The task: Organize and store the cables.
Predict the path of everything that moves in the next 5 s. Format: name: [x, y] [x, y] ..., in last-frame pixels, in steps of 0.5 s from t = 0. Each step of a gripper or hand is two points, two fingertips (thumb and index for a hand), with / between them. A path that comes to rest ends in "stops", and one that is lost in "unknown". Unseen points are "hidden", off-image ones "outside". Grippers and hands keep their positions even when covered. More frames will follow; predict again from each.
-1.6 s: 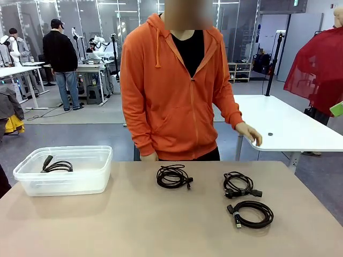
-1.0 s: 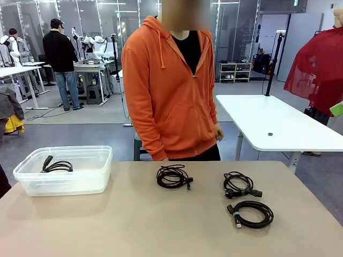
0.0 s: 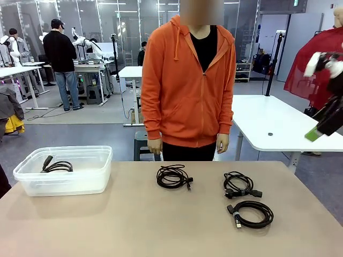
coiled black cable: [174, 177] [174, 177] [172, 173] [165, 162] [159, 152] [176, 137] [212, 105] [228, 104] [222, 104] [220, 101] [219, 94]
hand on the left: [161, 150]/[158, 154] [174, 152]/[171, 158] [178, 151]/[175, 158] [170, 148]/[166, 154] [162, 145]/[158, 149] [179, 130]/[176, 134] [213, 101]/[213, 110] [226, 100]/[224, 110] [224, 98]/[221, 108] [222, 90]/[221, 98] [217, 82]/[218, 87]
hand on the right: [218, 149]/[220, 153] [219, 148]/[221, 151] [216, 147]/[217, 150] [205, 149]/[207, 152] [195, 150]/[197, 154] [184, 128]/[191, 135] [215, 102]/[214, 110] [228, 97]/[230, 102] [222, 97]/[225, 102] [221, 96]/[220, 105] [221, 98]/[217, 108]
robot's right gripper: [315, 121]/[308, 139] [287, 138]/[286, 157] [264, 149]/[266, 168] [252, 151]/[257, 169] [253, 152]/[258, 170] [247, 161]/[251, 177] [244, 172]/[248, 189] [243, 179]/[247, 195] [241, 178]/[245, 194] [242, 185]/[245, 195] [242, 189]/[244, 196]

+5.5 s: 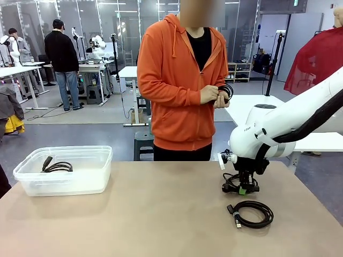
black power cord: [240, 184] [243, 165] [243, 152] [224, 154] [189, 172] [182, 185] [175, 198] [174, 205] stops
coiled black cable: [220, 94] [220, 86] [217, 82] [210, 87] [199, 94] [201, 96] [203, 98] [204, 99] [205, 100] [204, 100] [201, 101]
hand on the left: [218, 88]/[218, 93] [217, 84]/[220, 93] [214, 81]/[219, 90] [213, 88]/[214, 93] [201, 90]/[202, 97] [204, 92]/[204, 98] [206, 93]/[206, 99] [208, 95]/[208, 100] [209, 97]/[209, 102] [208, 95]/[207, 102] [203, 95]/[202, 102]
hand on the right: [223, 95]/[219, 103] [223, 84]/[217, 88] [221, 76]/[215, 77] [216, 84]/[212, 88] [205, 90]/[203, 96] [205, 89]/[205, 97] [204, 88]/[207, 98] [207, 93]/[209, 100] [208, 96]/[210, 101] [203, 95]/[208, 102] [199, 96]/[205, 102]
robot's right gripper: [242, 191]/[243, 193] [245, 173]/[246, 176] [245, 157]/[246, 159] [224, 160]/[225, 162] [190, 178]/[190, 181] [175, 192]/[176, 195] [171, 206]/[171, 209] [174, 209]/[175, 217] [175, 203]/[176, 215] [176, 196]/[177, 213] [176, 196]/[177, 213]

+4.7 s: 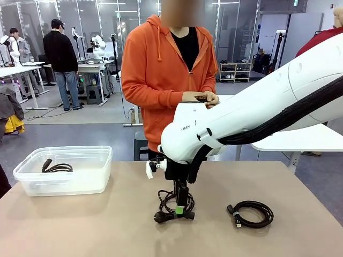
coiled black cable: [203, 100] [200, 101] [197, 102] [199, 102] [206, 102] [220, 101] [236, 100] [247, 100] [247, 102] [250, 107] [252, 103]
hand on the left: [206, 94]/[204, 102] [201, 96]/[201, 103] [197, 98]/[198, 104] [198, 99]/[199, 104] [208, 98]/[209, 103] [226, 97]/[227, 102] [245, 97]/[246, 101] [256, 95]/[257, 100] [258, 96]/[258, 101] [263, 106]/[263, 112] [262, 97]/[262, 103]
hand on the right: [200, 95]/[206, 102] [199, 96]/[205, 102] [197, 96]/[204, 101] [199, 96]/[206, 101] [208, 97]/[212, 103] [225, 97]/[225, 104] [243, 96]/[242, 103] [256, 95]/[253, 101] [257, 96]/[254, 102] [261, 104]/[259, 110] [260, 95]/[260, 101]
robot's left gripper: outside outside outside outside [46, 132]/[44, 113] [96, 153]/[98, 132] [112, 180]/[115, 160] [116, 183]/[120, 163] [118, 184]/[122, 164] [132, 193]/[135, 174] [160, 201]/[158, 182]
robot's right gripper: [176, 196]/[177, 213] [176, 196]/[177, 213] [176, 196]/[177, 213] [177, 174]/[175, 190] [230, 150]/[223, 164] [281, 152]/[269, 165] [306, 133]/[290, 146] [304, 109]/[293, 123] stops

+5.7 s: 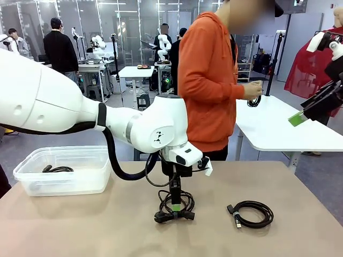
black power cord: [175, 207] [175, 207] [175, 207] [175, 207] [175, 208] [172, 191] [162, 166] [154, 158] [148, 155] [77, 138] [46, 142]
coiled black cable: [254, 97] [238, 102] [216, 104] [193, 108] [181, 111] [197, 110] [207, 110] [210, 111] [212, 112] [209, 111] [206, 111]
hand on the left: [260, 84]/[262, 89] [242, 87]/[243, 93] [222, 91]/[224, 97] [197, 99]/[197, 104] [184, 108]/[181, 113] [200, 108]/[199, 115] [209, 107]/[211, 114] [211, 109]/[212, 116] [212, 110]/[210, 118] [210, 109]/[207, 117] [208, 107]/[206, 116]
hand on the right: [259, 82]/[260, 88] [242, 85]/[240, 91] [225, 87]/[221, 93] [201, 99]/[201, 104] [185, 110]/[188, 114] [200, 111]/[202, 116] [213, 111]/[213, 115] [215, 112]/[215, 116] [215, 112]/[215, 117] [211, 112]/[209, 117] [209, 111]/[206, 117]
robot's left gripper: [177, 208]/[176, 190] [177, 214]/[177, 198] [175, 221]/[175, 206] [178, 221]/[177, 211] [176, 219]/[176, 217] [174, 212]/[173, 209] [163, 171]/[163, 168] [161, 172]/[161, 169] [144, 163]/[146, 161] [70, 140]/[72, 138] [33, 152]/[35, 150]

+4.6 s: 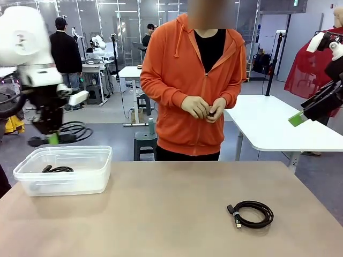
black power cord: [63, 134] [41, 143] [44, 144] [41, 141] [50, 155] [53, 160] [55, 164] [57, 168] stops
coiled black cable: [208, 111] [206, 110] [204, 110] [204, 110] [205, 110] [206, 111] [207, 113] [207, 114] [212, 114] [217, 114] [222, 114]
hand on the left: [209, 109]/[206, 117] [207, 107]/[206, 115] [205, 106]/[205, 115] [205, 106]/[205, 115] [207, 106]/[205, 115] [207, 108]/[205, 116] [207, 111]/[205, 118] [207, 114]/[205, 120] [208, 116]/[206, 121] [210, 117]/[207, 121] [211, 119]/[208, 122]
hand on the right: [211, 111]/[208, 117] [208, 111]/[205, 117] [207, 112]/[205, 116] [207, 112]/[205, 116] [207, 113]/[205, 117] [209, 112]/[207, 118] [211, 111]/[209, 118] [213, 110]/[212, 118] [215, 110]/[214, 118] [218, 111]/[215, 118] [221, 111]/[217, 118]
robot's left gripper: [57, 143]/[59, 141] [33, 153]/[36, 150] [36, 153]/[39, 151] [33, 149]/[36, 147] [43, 160]/[45, 159] [44, 170]/[48, 166] [42, 167]/[51, 160] [41, 166]/[52, 157] [41, 167]/[52, 158] [41, 167]/[52, 158] [42, 163]/[51, 154]

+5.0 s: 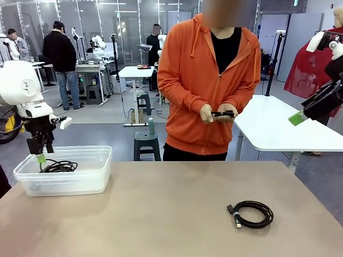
coiled black cable: [222, 114] [228, 114] [226, 101] [223, 84] [214, 120] [210, 137] [218, 154] [227, 170] [231, 180] stops
hand on the left: [211, 119]/[208, 122] [221, 115]/[222, 119] [220, 95]/[223, 101] [218, 71]/[220, 78] [199, 119]/[197, 124] [162, 143]/[159, 148] [156, 154]/[152, 158] [154, 152]/[151, 156] [154, 152]/[151, 156] [156, 157]/[152, 161] [156, 163]/[152, 168]
hand on the right: [221, 111]/[217, 118] [229, 111]/[226, 119] [232, 95]/[227, 107] [233, 75]/[226, 91] [221, 117]/[218, 123] [216, 136]/[219, 141] [226, 147]/[231, 153] [235, 159]/[239, 165] [236, 165]/[240, 172] [239, 154]/[245, 156] [218, 140]/[221, 142]
robot's left gripper: [42, 163]/[51, 154] [30, 154]/[33, 145] [30, 155]/[24, 144] [30, 158]/[24, 147] [33, 150]/[27, 135] [14, 153]/[3, 136] stops
robot's right gripper: [304, 108]/[292, 121] [308, 119]/[290, 134] [297, 149]/[275, 163] [294, 153]/[271, 167] [287, 167]/[263, 177] [269, 190]/[244, 196] [248, 199]/[223, 204] [247, 214]/[223, 218] [247, 217]/[222, 220] [242, 221]/[226, 223] [237, 220]/[233, 221]

